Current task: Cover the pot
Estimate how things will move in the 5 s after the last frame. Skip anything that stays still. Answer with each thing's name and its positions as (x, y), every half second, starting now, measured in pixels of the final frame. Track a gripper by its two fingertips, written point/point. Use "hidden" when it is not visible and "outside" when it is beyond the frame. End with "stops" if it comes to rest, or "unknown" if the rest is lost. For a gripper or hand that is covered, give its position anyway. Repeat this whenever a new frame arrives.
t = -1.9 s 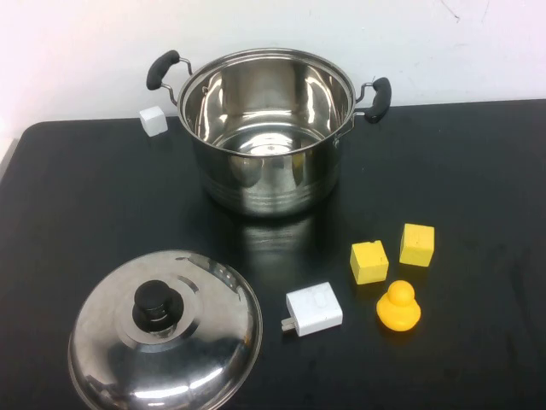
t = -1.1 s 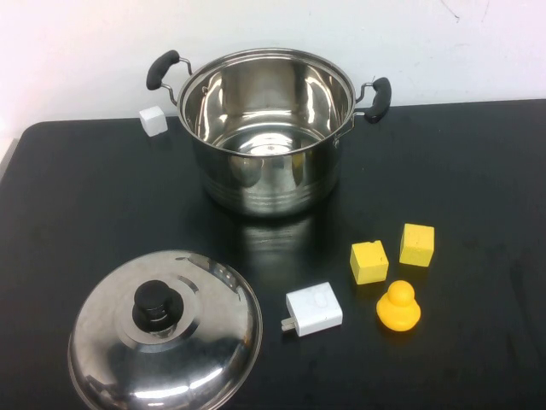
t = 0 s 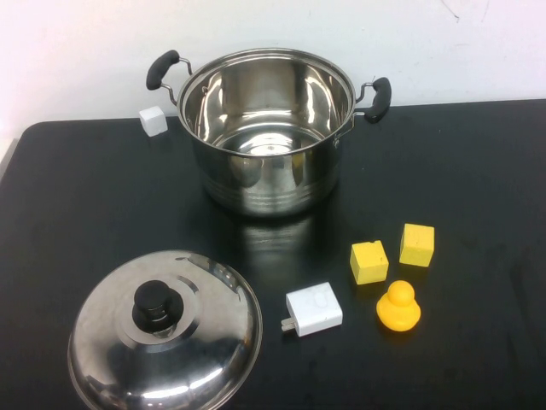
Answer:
steel lid with black knob: (165, 333) (165, 333) (165, 333) (165, 333) (158, 327) (142, 302) (180, 150) (247, 61) (277, 74) (271, 84) (273, 89)
robot's left gripper: outside outside (16, 197)/(18, 197) (126, 241)/(164, 253) (134, 271)/(171, 287) (130, 249)/(153, 254) (103, 34)/(131, 36) outside (277, 5)/(300, 12) (272, 30)/(295, 35) (272, 36)/(295, 40)

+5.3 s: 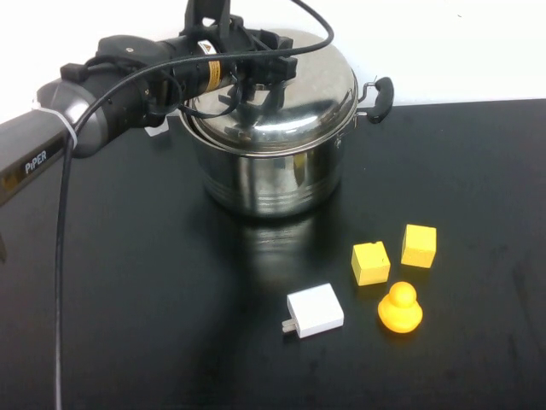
steel lid with black knob: (273, 91) (268, 84) (271, 85) (274, 89) (270, 89) (254, 84) (258, 85) (254, 85) (250, 85) (246, 83) (244, 77)
steel pot with black handles: (268, 130) (268, 130) (268, 130) (268, 130) (265, 129) (255, 127) stops
robot's left gripper: (272, 37)/(295, 40) (276, 25)/(299, 27) (269, 29)/(291, 31) (271, 29)/(292, 34) (275, 31)/(296, 36) (259, 31)/(281, 36) (264, 33)/(285, 38) (261, 32)/(284, 38) (249, 15)/(274, 21) (266, 22)/(283, 26) (278, 22)/(281, 23)

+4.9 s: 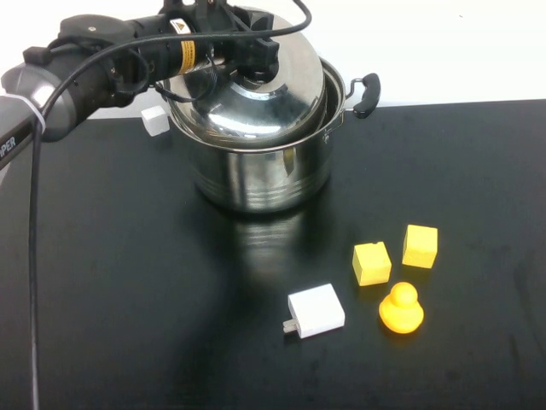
steel lid with black knob: (244, 76) (245, 81) (245, 84) (234, 81) (216, 79) (214, 79) (219, 75) (225, 71) (228, 70) (222, 79) (223, 82)
steel pot with black handles: (258, 126) (258, 126) (257, 126) (245, 121) (224, 116) stops
robot's left gripper: (279, 23)/(280, 23) (269, 17)/(300, 32) (268, 34)/(298, 54) (248, 31)/(281, 45) (224, 24)/(262, 33) outside/(241, 9) (201, 28)/(240, 36) (216, 32)/(240, 39) (225, 18)/(250, 21) (214, 28)/(238, 30) (218, 35)/(242, 37)

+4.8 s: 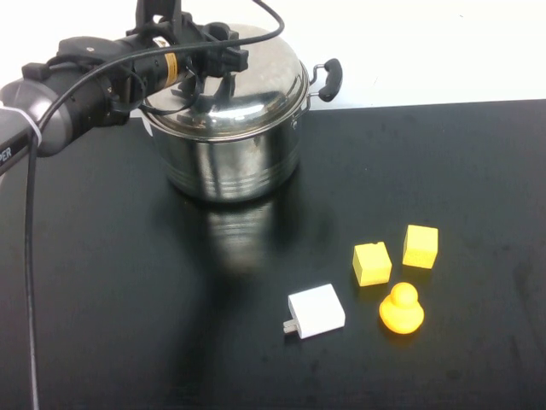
robot's left gripper: (217, 33)/(241, 35) (219, 36)/(243, 38) (221, 45)/(245, 46) (222, 51)/(245, 52) outside outside (79, 109)/(79, 109) (77, 241)/(77, 241) (105, 254)/(106, 254) outside outside

